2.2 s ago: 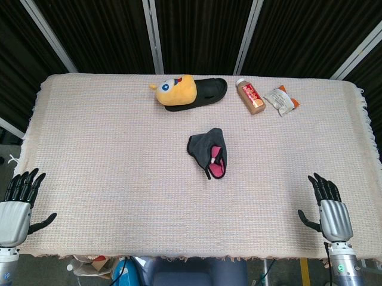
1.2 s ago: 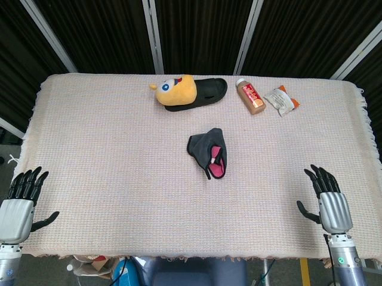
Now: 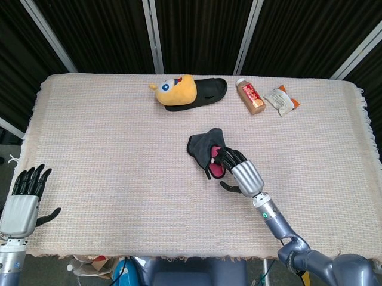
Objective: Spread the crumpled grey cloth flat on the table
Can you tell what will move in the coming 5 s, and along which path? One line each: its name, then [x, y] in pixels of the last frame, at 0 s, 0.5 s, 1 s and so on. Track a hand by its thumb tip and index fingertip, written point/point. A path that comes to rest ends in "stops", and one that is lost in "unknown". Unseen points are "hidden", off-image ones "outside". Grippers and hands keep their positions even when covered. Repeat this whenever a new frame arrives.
grey and pink cloth: [209, 151] [209, 151] [209, 151] [209, 151] [209, 151] [209, 151] [209, 151] [209, 152] [207, 153] [202, 150] [195, 140]
left robot hand: [60, 209]/[51, 169] [60, 208]/[51, 169] [60, 208]/[50, 168] [61, 208]/[51, 169] [61, 209]/[52, 169] [61, 209]/[52, 169] [63, 209]/[53, 170] [63, 210]/[53, 170] [66, 207]/[56, 167] [79, 196]/[70, 156] [104, 178]/[96, 137]
right robot hand: [221, 183]/[214, 158] [209, 178]/[210, 157] [203, 174]/[205, 157] [200, 171]/[201, 157] [197, 172]/[196, 162] [193, 173]/[190, 167] [195, 173]/[193, 169] [196, 170]/[195, 167] [202, 156]/[200, 152] [205, 135]/[202, 129] [198, 114]/[196, 109]

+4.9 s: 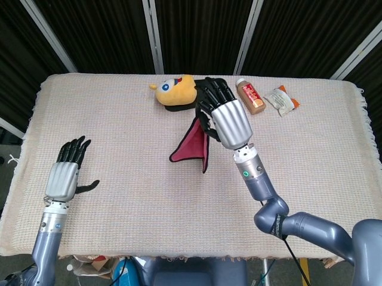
grey and pink cloth: [196, 141] [190, 137] [184, 138] [177, 135] [175, 136] [175, 136] [177, 136] [179, 131] [180, 125] [190, 114] [196, 127]
left robot hand: [98, 181]/[90, 141] [128, 167]/[119, 126] [153, 161]/[146, 123] [161, 163]/[156, 135] [161, 157]/[155, 140] [153, 154]/[151, 147] [146, 153]/[144, 146] [142, 136]/[141, 128] [145, 120]/[144, 113] [160, 112]/[159, 106] [171, 132]/[171, 126]
right robot hand: [201, 116]/[198, 111] [189, 111]/[186, 106] [176, 110]/[173, 106] [170, 104]/[167, 99] [167, 105]/[164, 100] [170, 105]/[167, 101] [181, 107]/[179, 102] [203, 109]/[201, 105] [220, 105]/[218, 101] [231, 93]/[230, 88] [228, 109]/[227, 104]

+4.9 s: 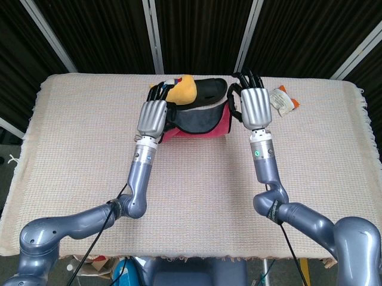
grey and pink cloth: [198, 121] [191, 149] [188, 160] [186, 169] [184, 173] [185, 175] [186, 178] [187, 184] stops
left robot hand: [174, 125]/[173, 119] [162, 159]/[161, 152] [151, 182]/[151, 175] [149, 197]/[149, 191] [150, 206]/[147, 201] [151, 210]/[148, 206] [150, 214]/[149, 204] [149, 219]/[156, 186] [142, 207]/[149, 171] [139, 184]/[146, 163] [147, 172]/[154, 153]
right robot hand: [230, 100]/[229, 95] [223, 141]/[222, 137] [224, 166]/[223, 162] [230, 180]/[228, 176] [235, 188]/[233, 184] [234, 192]/[232, 189] [233, 199]/[229, 189] [236, 211]/[229, 175] [249, 208]/[247, 168] [268, 197]/[275, 157] [274, 191]/[285, 152]

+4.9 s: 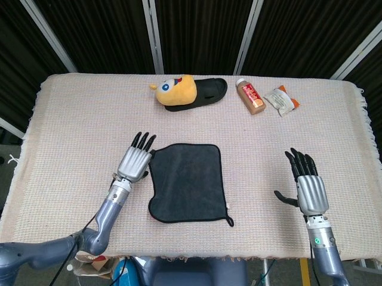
left robot hand: [147, 173]/[154, 154] [147, 171]/[155, 152] [146, 170]/[158, 154] [144, 172]/[154, 160] [140, 171]/[150, 160] [134, 169]/[144, 155] [135, 175]/[151, 153] [140, 204]/[161, 182] [127, 220]/[146, 201] [127, 230]/[148, 212] [123, 236]/[143, 218]
right robot hand: [275, 191]/[285, 152] [272, 191]/[283, 152] [271, 190]/[282, 151] [270, 191]/[282, 152] [269, 191]/[281, 152] [269, 191]/[281, 152] [269, 191]/[281, 153] [268, 192]/[280, 153] [266, 193]/[277, 154] stops

